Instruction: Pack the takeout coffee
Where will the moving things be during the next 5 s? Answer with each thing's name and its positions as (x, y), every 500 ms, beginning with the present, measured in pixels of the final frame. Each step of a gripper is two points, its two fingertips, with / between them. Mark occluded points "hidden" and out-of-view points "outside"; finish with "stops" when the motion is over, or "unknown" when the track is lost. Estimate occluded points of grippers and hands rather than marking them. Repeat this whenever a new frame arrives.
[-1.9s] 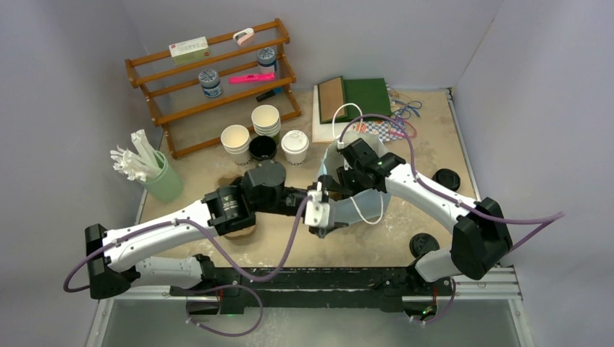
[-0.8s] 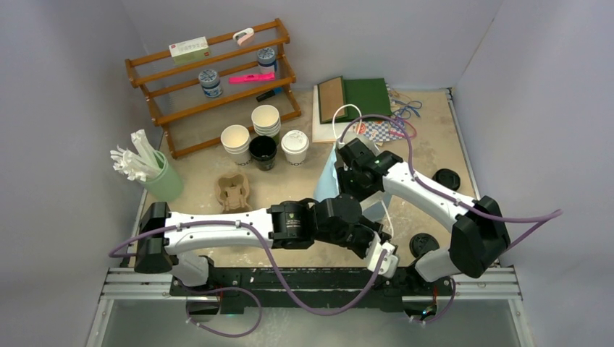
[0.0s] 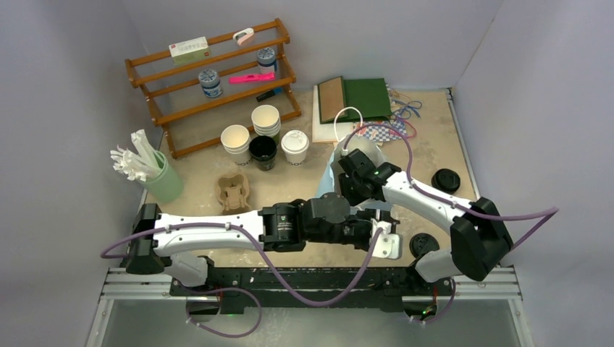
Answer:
light blue paper bag: (353, 185) (353, 189) (352, 190) (352, 191) (350, 193) (347, 198) (346, 198) (346, 198) (344, 197) (339, 195) (340, 190)
left gripper: (398, 222)/(387, 215) (357, 207)/(365, 194) (352, 181)/(356, 170) (346, 154)/(348, 146) (341, 137)/(341, 131) (333, 127)/(334, 123) (338, 131)/(338, 125) (332, 139)/(334, 134) (331, 131)/(333, 126) (326, 134)/(328, 129) (323, 135)/(325, 130)
right gripper: (345, 199)/(340, 186) (345, 209)/(341, 195) (345, 209)/(340, 196) (345, 210)/(340, 196) (343, 212)/(338, 199) (341, 219)/(335, 205) (341, 220)/(335, 205) (341, 220)/(335, 205) (339, 219)/(332, 204) (337, 213)/(330, 200) (331, 213)/(326, 195)

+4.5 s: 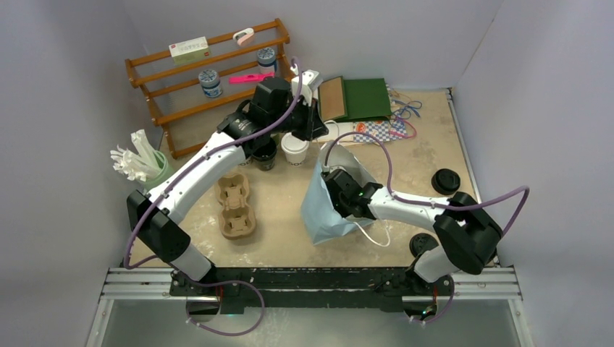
light blue paper bag: (339, 195) (340, 189) (342, 184) (338, 192) (332, 203) (328, 206) (326, 204) (325, 202) (329, 200) (332, 197) (339, 182)
brown cardboard cup carrier: hidden hidden (339, 196) (337, 198) (329, 207) (322, 213) (321, 213) (320, 210) (321, 196) (324, 198) (335, 193)
left gripper: (326, 134)/(328, 129) (323, 135)/(325, 130) (319, 136)/(321, 131) (319, 137)/(320, 132) (313, 151)/(314, 146) (308, 161)/(310, 156) (309, 160)/(310, 156) (308, 161)/(309, 158) (308, 170)/(309, 167) (313, 166)/(314, 162) (321, 142)/(321, 137)
right gripper: (337, 213)/(330, 199) (331, 213)/(325, 194) (325, 214)/(320, 189) (323, 212)/(319, 185) (321, 200)/(314, 185) (331, 193)/(322, 187) (350, 195)/(344, 189) (366, 195)/(364, 190) (371, 188)/(368, 182) (373, 188)/(371, 182) (377, 177)/(376, 171)

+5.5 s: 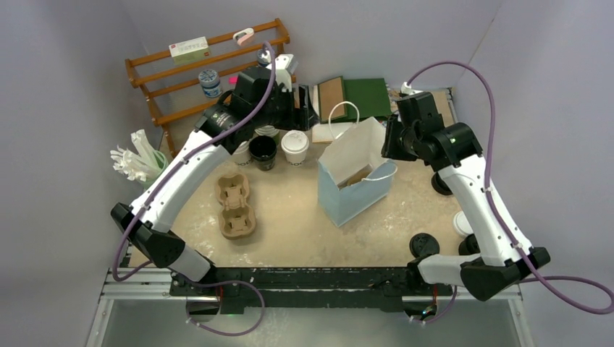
left gripper: (317, 127)/(317, 112) (308, 131)/(312, 110) (301, 136)/(310, 108) (305, 138)/(314, 111) (305, 141)/(314, 115) (307, 143)/(316, 118) (308, 144)/(317, 119) stops
right gripper: (386, 158)/(383, 153) (393, 159)/(380, 154) (398, 159)/(377, 153) (394, 153)/(372, 148) (390, 149)/(368, 146) stops

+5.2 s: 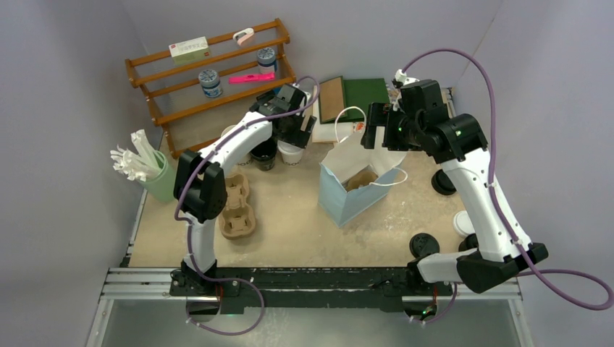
white lidded coffee cup: (291, 148) (291, 146) (297, 119) (319, 126) (343, 139) (363, 150) (359, 151) (347, 165) (351, 184) (351, 186) (356, 176)
left gripper: (304, 148)/(315, 123) (303, 144)/(313, 119) (295, 126)/(297, 99) (309, 136)/(312, 108) (327, 152)/(334, 124) (342, 166)/(351, 137) (339, 167)/(348, 138) (330, 182)/(337, 153) (341, 201)/(346, 173) (345, 203)/(353, 176) (351, 193)/(360, 167)
right gripper: (388, 150)/(365, 148) (392, 143)/(372, 140) (401, 143)/(381, 141) (399, 143)/(383, 141) (395, 143)/(383, 140) (391, 143)/(384, 140) (388, 145)/(384, 143) (387, 149)/(383, 144) (387, 156)/(384, 152) (381, 159)/(378, 156) (378, 157)/(374, 153)

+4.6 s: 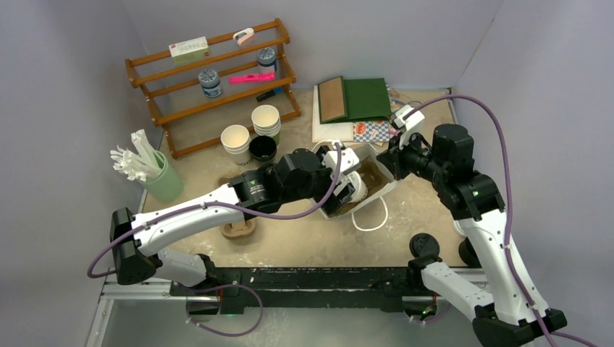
light blue paper bag: (355, 180) (350, 179) (349, 173) (350, 175) (351, 178) (352, 178) (357, 175) (367, 173) (374, 173) stops
brown cardboard cup carrier: (357, 187) (353, 190) (355, 173) (354, 178) (353, 184) (353, 187) (356, 184) (364, 182) hidden hidden hidden
white lidded coffee cup: (351, 186) (357, 174) (357, 170) hidden hidden hidden hidden hidden hidden hidden hidden
left gripper: (345, 202)/(354, 175) (353, 191)/(362, 165) (356, 186)/(364, 160) (361, 187)/(366, 162) (367, 187)/(369, 163) (371, 186)/(373, 162) (375, 181)/(377, 158) (383, 179)/(384, 157) (393, 178)/(393, 156) (397, 177)/(397, 155) (399, 175)/(399, 154)
right gripper: (380, 160)/(376, 156) (377, 156)/(373, 152) (375, 143)/(371, 139) (377, 145)/(374, 141) (379, 148)/(376, 143) (383, 149)/(380, 144) (389, 153)/(387, 148) (399, 162)/(397, 157) (406, 169)/(404, 162) (409, 171)/(408, 164) (412, 167)/(411, 161)

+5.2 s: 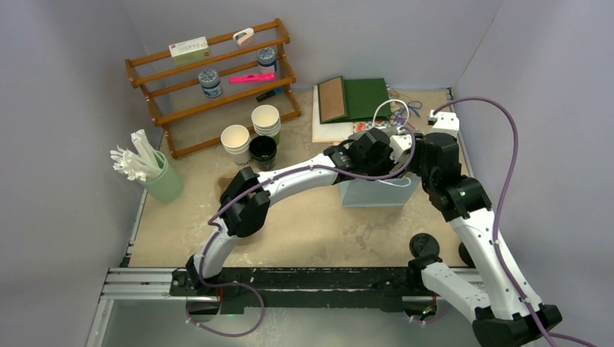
light blue paper bag: (379, 172) (377, 171) (351, 173) (313, 187) (303, 191) (303, 187) (304, 188) (303, 187) (305, 187) (308, 188) (310, 189)
brown cardboard cup carrier: hidden hidden (344, 183) (311, 195) (301, 199) (302, 195) (307, 191) (306, 197) (308, 197) stops
left gripper: (399, 174)/(399, 153) (398, 174)/(398, 153) (374, 176)/(377, 154) (335, 186)/(346, 165) (323, 194)/(334, 172) (319, 194)/(331, 171) (316, 196)/(330, 171) (320, 195)/(332, 171) (322, 196)/(332, 172) (327, 195)/(332, 171) (331, 194)/(336, 171)
right gripper: (413, 166)/(412, 159) (412, 165)/(411, 158) (394, 165)/(393, 158) (357, 171)/(356, 165) (346, 171)/(345, 164) (340, 160)/(338, 154) (335, 155)/(332, 152) (336, 159)/(333, 156) (338, 162)/(335, 158) (343, 167)/(340, 162) (349, 173)/(346, 167)

